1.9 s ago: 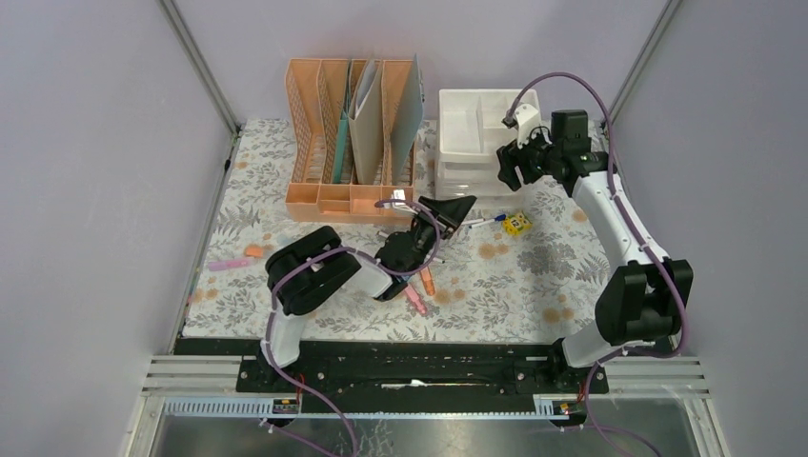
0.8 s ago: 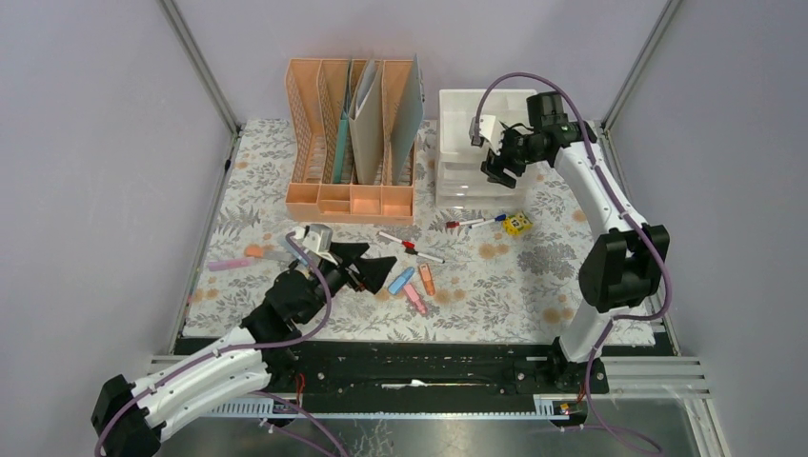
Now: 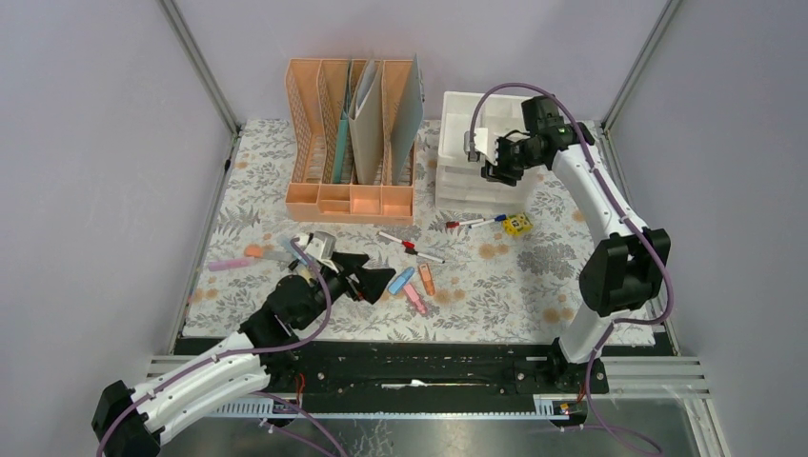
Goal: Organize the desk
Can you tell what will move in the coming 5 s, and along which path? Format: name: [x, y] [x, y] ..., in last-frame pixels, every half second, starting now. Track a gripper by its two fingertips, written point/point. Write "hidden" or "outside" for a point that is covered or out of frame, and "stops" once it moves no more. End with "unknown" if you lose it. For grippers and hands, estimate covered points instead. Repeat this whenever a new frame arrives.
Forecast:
clear plastic drawer: [485, 174] [485, 179] [485, 179] [485, 179] [487, 177] [486, 180] [482, 190] [481, 193] [481, 193] [484, 186] [484, 181]
robot's left gripper: [369, 256]/[394, 269] [373, 257]/[397, 270] [398, 266]/[420, 277] [402, 262]/[422, 273] [401, 261]/[421, 272] stops
robot's right gripper: [487, 182]/[488, 165] [484, 194]/[491, 165] [488, 183]/[498, 157] [497, 203]/[509, 185] [498, 200]/[509, 181] [494, 207]/[498, 192] [491, 223]/[494, 208] [484, 210]/[492, 189] [499, 190]/[499, 190] [496, 195]/[508, 174] [494, 179]/[502, 167]

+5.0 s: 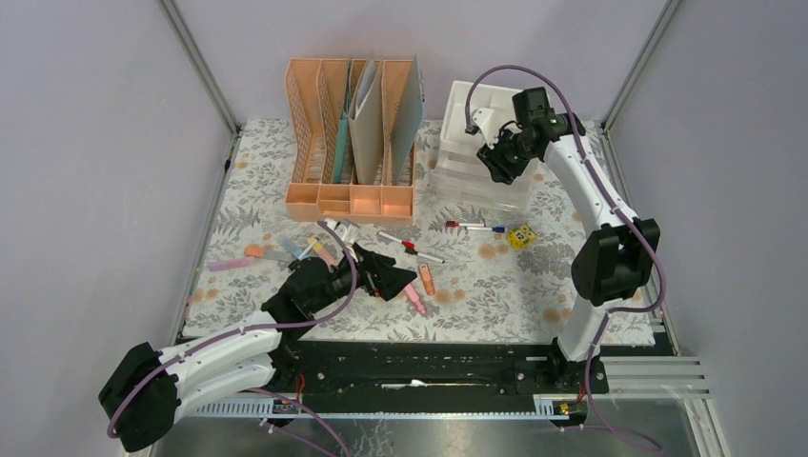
blue highlighter: hidden [401, 280] [401, 280] [401, 280] [401, 280] [401, 278] [410, 268] [437, 254] [463, 246] [474, 242] [476, 243]
robot's left gripper: [396, 260]/[416, 272] [388, 265]/[410, 274] [378, 276]/[407, 279] [390, 277]/[407, 283] [394, 275]/[407, 282] [400, 274]/[407, 277] [407, 261]/[414, 263] [436, 251]/[441, 250] [469, 241]/[474, 239] [474, 241]/[479, 238] [442, 252]/[464, 254]
robot's right gripper: [494, 180]/[501, 169] [489, 196]/[510, 167] [490, 258]/[510, 231] [493, 252]/[516, 226] [493, 254]/[516, 227] [493, 254]/[516, 228] [487, 263]/[503, 236] [474, 270]/[486, 244] [469, 263]/[480, 244] [473, 253]/[475, 250] [477, 255]/[478, 253]

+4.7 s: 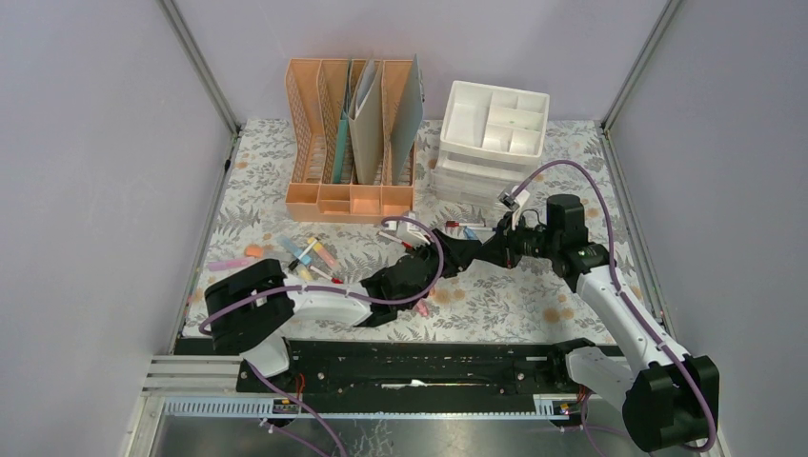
blue highlighter: [473, 241] [481, 233] [495, 188] hidden [506, 181] hidden [506, 181] stops
robot's left gripper: [469, 244]/[479, 241] [405, 252]/[427, 258] [367, 267]/[391, 274] [364, 277]/[389, 282] [370, 279]/[394, 285] [382, 285]/[402, 291] [389, 288]/[416, 281] [400, 298]/[432, 290] [405, 297]/[426, 293] [406, 294]/[422, 293] [409, 292]/[417, 292]
robot's right gripper: [475, 252]/[476, 251] [483, 253]/[485, 250] [498, 185]/[501, 181] [510, 165]/[512, 162] [507, 172]/[520, 157] [491, 188]/[507, 169] [480, 244]/[495, 217] [485, 238]/[503, 211] stops

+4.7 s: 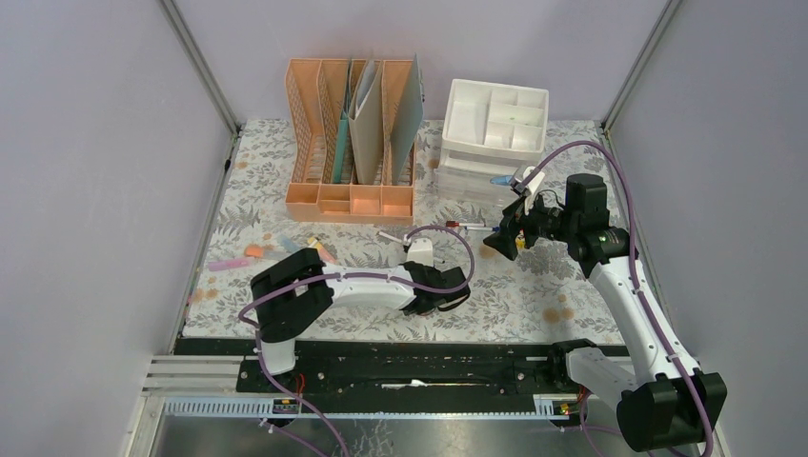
pink highlighter: hidden hidden hidden [419, 259] [430, 253] [441, 246] [458, 231] hidden hidden hidden [494, 170]
robot's left gripper: [409, 294]/[421, 293] [402, 293]/[409, 293] [401, 274]/[408, 273] [423, 248]/[428, 247] [445, 240]/[451, 238] [446, 238]/[452, 236] [412, 248]/[436, 251] [382, 265]/[407, 268] [376, 273]/[400, 276] stops
robot's right gripper: [484, 239]/[502, 212] [481, 241]/[497, 214] [468, 253]/[477, 231] [451, 260]/[460, 239] [443, 264]/[451, 249] [447, 256]/[448, 255] [457, 247]/[458, 244] [486, 183]/[488, 180] [502, 165]/[503, 162] [505, 168]/[517, 153] [493, 186]/[507, 169]

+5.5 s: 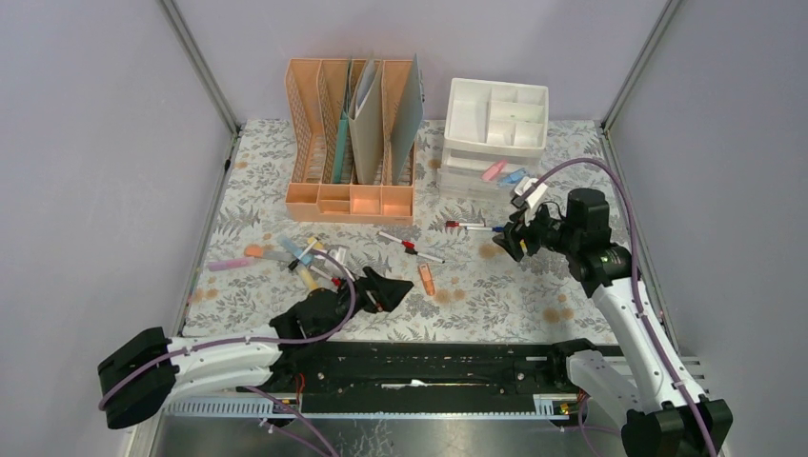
orange highlighter: [427, 279] [427, 279] [427, 279] [427, 279] [428, 280] [420, 282] [419, 274] [424, 262] [444, 247] [452, 242] [453, 242]
robot's left gripper: [391, 280]/[412, 281] [411, 275]/[436, 273] [421, 272]/[454, 267] [414, 278]/[443, 276] [418, 276]/[434, 275] [424, 275]/[427, 275] [412, 273]/[416, 273] [419, 256]/[421, 256] [445, 243]/[448, 242] [456, 243]/[458, 242] [448, 245]/[462, 242]
robot's right gripper: [493, 238]/[509, 217] [496, 236]/[514, 214] [496, 237]/[514, 214] [496, 237]/[514, 214] [496, 237]/[514, 214] [495, 238]/[513, 215] [481, 250]/[493, 227] [460, 266]/[466, 247] [452, 264]/[460, 245] [452, 258]/[457, 247] [456, 252]/[456, 251]

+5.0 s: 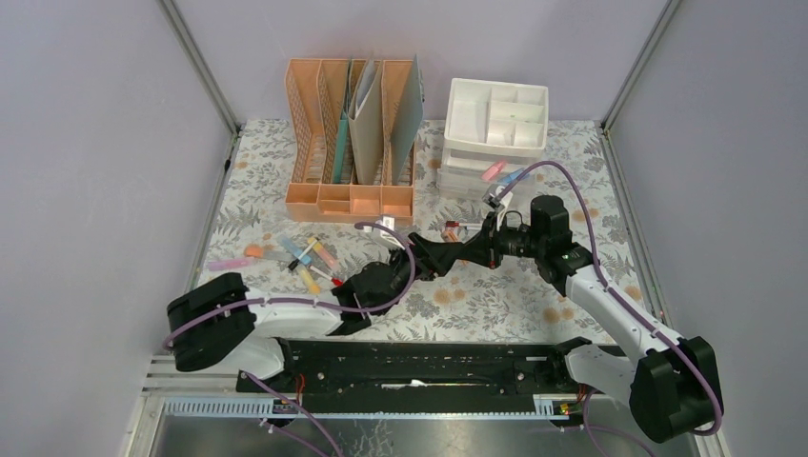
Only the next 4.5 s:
orange highlighter: [453, 242] [466, 226] [481, 198] [497, 169] [502, 164] stops
robot's left gripper: [447, 245]/[462, 243] [402, 241]/[426, 248] [361, 247]/[394, 252] [350, 250]/[384, 253] [344, 252]/[378, 251] [341, 250]/[373, 245] [316, 253]/[345, 241] [316, 245]/[343, 231] [341, 243]/[365, 233] [334, 247]/[360, 237]
robot's right gripper: [456, 251]/[456, 251] [469, 235]/[469, 235] [488, 172]/[488, 171] [507, 157]/[510, 153] [498, 169]/[509, 156] [485, 222]/[494, 206] [482, 229]/[490, 214] stops

